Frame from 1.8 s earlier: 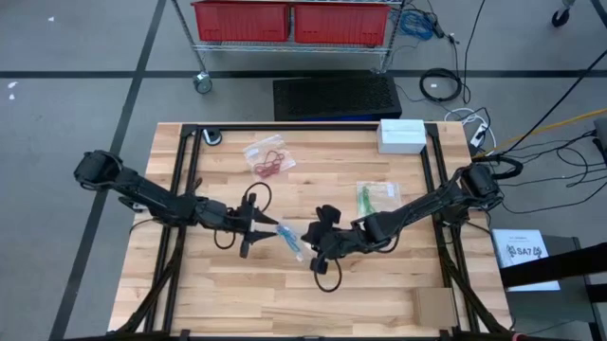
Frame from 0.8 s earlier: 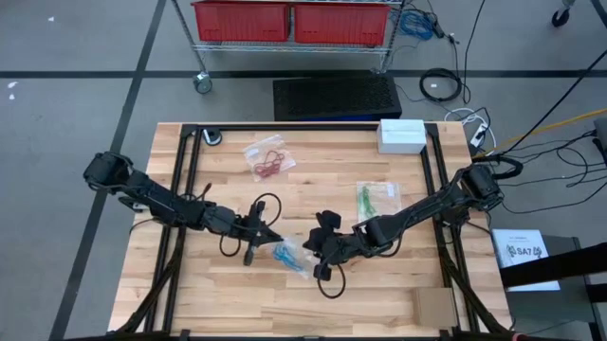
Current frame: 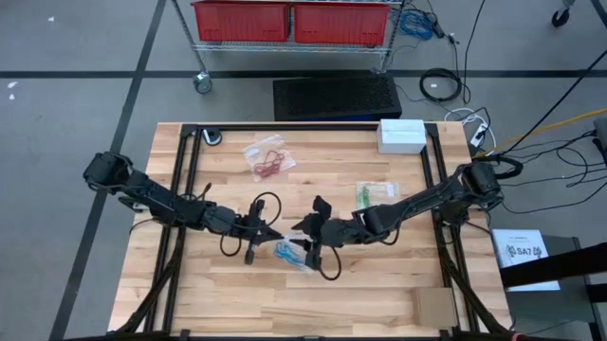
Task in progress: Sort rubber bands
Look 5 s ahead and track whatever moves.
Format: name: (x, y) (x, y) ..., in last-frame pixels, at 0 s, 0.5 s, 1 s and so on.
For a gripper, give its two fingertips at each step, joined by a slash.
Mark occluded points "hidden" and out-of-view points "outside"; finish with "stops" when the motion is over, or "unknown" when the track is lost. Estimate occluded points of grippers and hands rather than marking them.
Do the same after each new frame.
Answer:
clear bag of blue rubber bands: (296, 252) (296, 251) (294, 250) (286, 252) (290, 251) (294, 251) (303, 250) (304, 248) (305, 247) (312, 241) (312, 237)
robot's left gripper: (283, 237)/(283, 237) (283, 237)/(283, 237) (284, 237)/(284, 237) (284, 235)/(284, 235) (284, 235)/(284, 235) (284, 235)/(284, 235) (283, 225)/(283, 225) (264, 186)/(265, 189) (259, 176)/(259, 176) (260, 179)/(260, 179) (265, 176)/(265, 176)
robot's right gripper: (290, 240)/(292, 229) (283, 241)/(285, 232) (286, 236)/(286, 234) (296, 237)/(296, 236) (314, 243)/(314, 243) (328, 243)/(328, 243) (331, 245)/(333, 238) (318, 246)/(321, 240) (318, 234)/(318, 234) (311, 210)/(311, 210) (313, 234)/(313, 234)

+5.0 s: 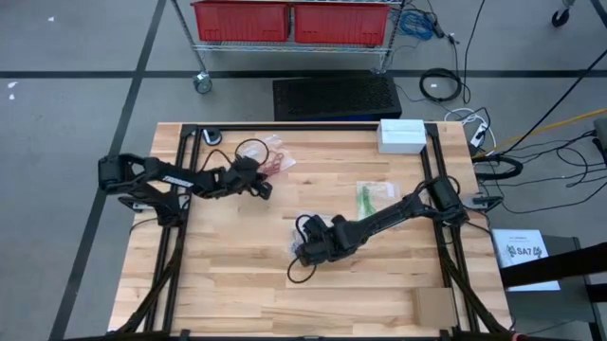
clear bag of blue rubber bands: (312, 237) (314, 235) (319, 230) stops
clear bag of red rubber bands: (269, 157) (269, 158) (271, 166) (266, 187) (265, 198) (265, 206) (261, 215) (263, 219) stops
clear bag of green rubber bands: (379, 204) (379, 204) (379, 204) (379, 204) (379, 204) (379, 204) (379, 204) (379, 204) (379, 206) (379, 216) (382, 216)
robot's left gripper: (265, 176)/(265, 176) (265, 171)/(265, 171) (266, 188)/(266, 188) (256, 210)/(256, 210) (256, 219)/(256, 219) (256, 209)/(256, 209) (251, 218)/(252, 218) (255, 220)/(255, 220) (259, 217)/(259, 218) (259, 215)/(259, 215) (258, 211)/(258, 211)
robot's right gripper: (313, 234)/(313, 234) (313, 232)/(313, 232) (317, 226)/(317, 226) (321, 224)/(321, 224) (317, 225)/(317, 225) (323, 223)/(323, 223) (316, 215)/(316, 215) (325, 208)/(325, 208) (365, 208)/(365, 208) (380, 233)/(380, 233) (392, 218)/(392, 218)

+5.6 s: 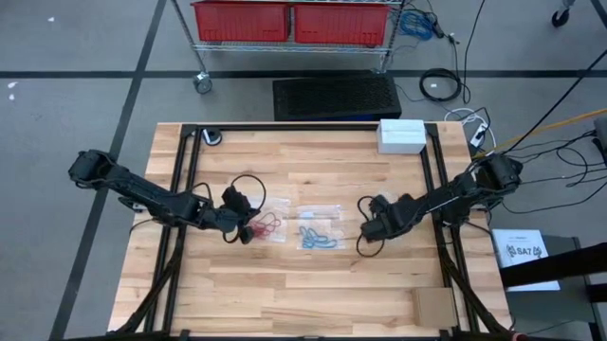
robot's left gripper: (259, 212)/(259, 212) (259, 212)/(259, 212) (256, 212)/(256, 212) (263, 224)/(263, 224) (265, 205)/(265, 205) (243, 185)/(243, 185) (242, 181)/(242, 181) (239, 181)/(239, 181) (238, 182)/(238, 182) (239, 182)/(239, 183) (237, 177)/(238, 178)
robot's right gripper: (385, 214)/(385, 214) (378, 222)/(378, 222) (369, 221)/(369, 221) (356, 230)/(356, 230) (356, 208)/(356, 208) (383, 188)/(383, 188) (384, 168)/(384, 168) (380, 168)/(380, 168) (380, 172)/(380, 172) (382, 167)/(382, 167) (387, 166)/(387, 166)

